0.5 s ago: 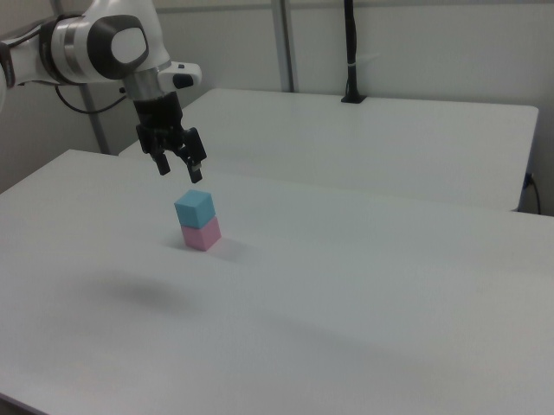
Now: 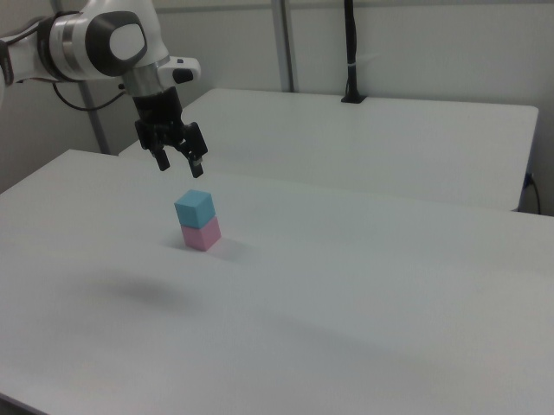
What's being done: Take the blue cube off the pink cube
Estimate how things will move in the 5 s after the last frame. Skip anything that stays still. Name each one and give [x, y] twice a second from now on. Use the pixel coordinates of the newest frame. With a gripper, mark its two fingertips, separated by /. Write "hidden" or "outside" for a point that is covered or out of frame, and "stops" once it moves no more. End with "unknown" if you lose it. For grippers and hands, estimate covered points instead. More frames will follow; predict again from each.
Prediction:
gripper: [197, 176]/[166, 170] [197, 175]/[167, 169] [194, 181]/[165, 174] [188, 196]/[164, 185] [196, 201]/[172, 191] [202, 205]/[178, 197] [203, 206]/[179, 199] [195, 192]/[170, 185] [202, 196]/[178, 189] [202, 209]/[178, 203] [202, 210]/[186, 206]

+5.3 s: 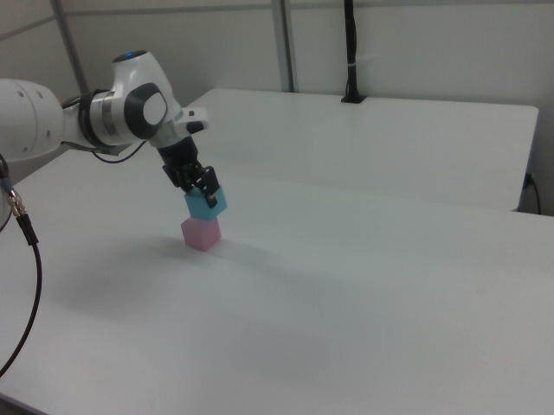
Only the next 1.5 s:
blue cube: [206, 202] [226, 218] [246, 233] [261, 246]
gripper: [214, 206]/[198, 202] [256, 232]/[239, 227] [263, 225]/[236, 219] [199, 187]/[171, 181]

